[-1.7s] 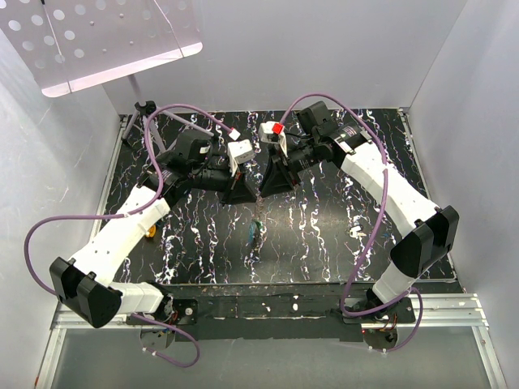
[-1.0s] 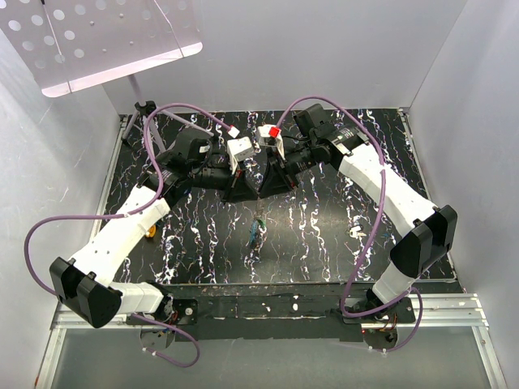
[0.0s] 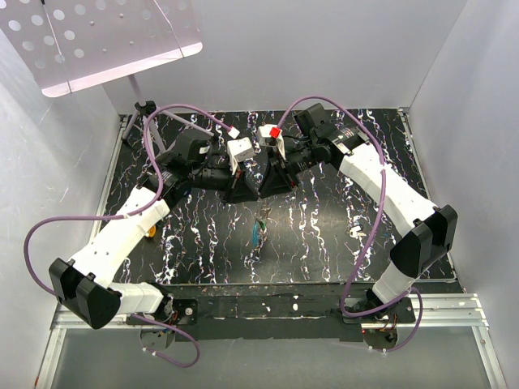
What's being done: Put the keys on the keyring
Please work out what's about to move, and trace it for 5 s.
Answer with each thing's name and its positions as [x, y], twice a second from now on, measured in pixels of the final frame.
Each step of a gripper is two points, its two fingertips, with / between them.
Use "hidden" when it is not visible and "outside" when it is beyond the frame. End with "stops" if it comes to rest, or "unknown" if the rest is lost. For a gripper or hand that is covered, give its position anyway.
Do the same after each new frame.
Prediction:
robot's left gripper: [258, 197]/[258, 197] [258, 198]/[258, 198] [258, 198]/[258, 198] [259, 197]/[259, 197] [254, 198]/[257, 207] [248, 188]/[251, 197] [254, 189]/[255, 195] [261, 196]/[262, 200] [263, 199]/[263, 199] stops

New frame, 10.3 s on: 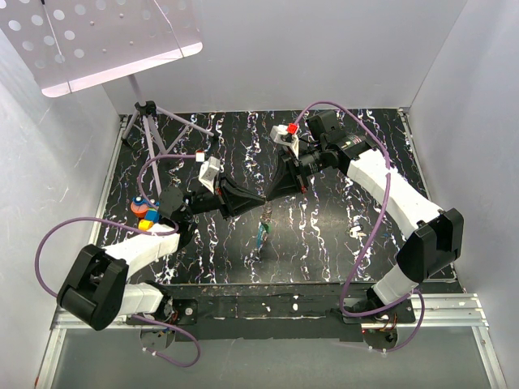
keyring with blue and green tags: [264, 224] [263, 226] [258, 221] [249, 226] [257, 218] [262, 213] [255, 214] [262, 209] [261, 211] [257, 212] [249, 211]
robot's left gripper: [265, 200]/[265, 200] [259, 204]/[259, 204] [256, 200]/[256, 200] [249, 202]/[249, 202] [255, 193]/[255, 193] [255, 189]/[255, 189] [251, 182]/[251, 182] stops
robot's right gripper: [265, 198]/[265, 198] [273, 194]/[269, 179] [287, 197]/[286, 179] [301, 210]/[300, 191] [290, 198]/[286, 183] [294, 198]/[294, 182] [300, 198]/[299, 183] [271, 195]/[266, 180] [262, 199]/[258, 186] [261, 203]/[257, 190] [259, 207]/[255, 194]

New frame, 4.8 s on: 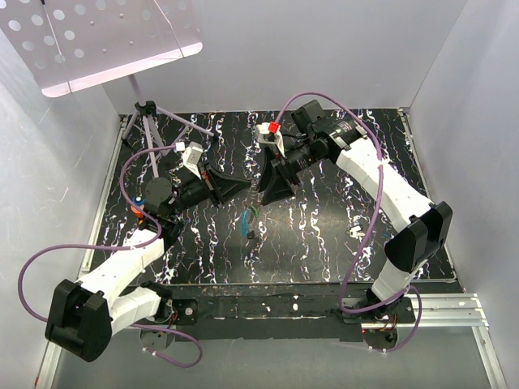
robot's left gripper: [250, 181]/[250, 181] [250, 187]/[250, 187] [248, 191]/[248, 191] stops
robot's right gripper: [261, 204]/[257, 191] [257, 215]/[253, 200] [283, 206]/[280, 190] [311, 200]/[315, 188] [340, 218]/[347, 210] [349, 232]/[353, 220] [349, 234]/[353, 220] [347, 238]/[349, 223] [347, 236]/[349, 223] [347, 234]/[348, 225] [347, 234]/[347, 229]

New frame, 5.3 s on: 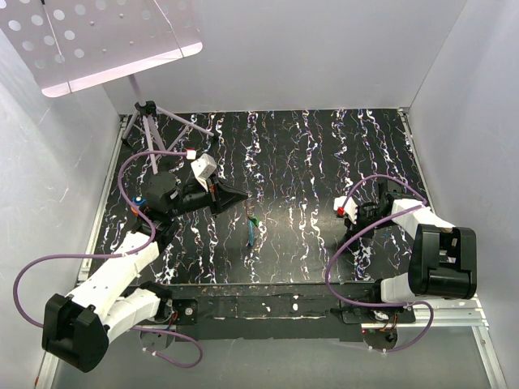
black-headed key: hidden [350, 224] [335, 197] [328, 188] [331, 210] [327, 215] [324, 211] stops
robot's right gripper: [347, 233]/[347, 232] [347, 222]/[347, 222] [337, 186]/[337, 186] [330, 177]/[330, 177] [333, 208]/[333, 208] [324, 209]/[324, 209] [317, 204]/[317, 204] [316, 206]/[317, 205] [319, 206]/[320, 205] stops

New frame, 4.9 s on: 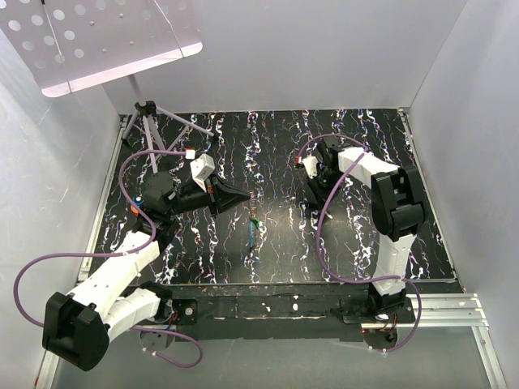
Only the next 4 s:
black-headed key: [324, 211] [322, 206] [313, 158] [288, 189] [270, 210] [265, 209] [264, 206] [264, 210] [261, 210]
robot's left gripper: [250, 194]/[250, 194] [250, 194]/[250, 194] [247, 185]/[247, 185] [244, 195]/[244, 195] [249, 207]/[249, 207] stops
robot's right gripper: [321, 208]/[321, 208] [322, 200]/[322, 200] [312, 146]/[312, 146] [288, 189]/[288, 189] [270, 202]/[270, 202] [263, 204]/[263, 204] [263, 198]/[263, 198] [260, 204]/[260, 204] [259, 206]/[259, 206]

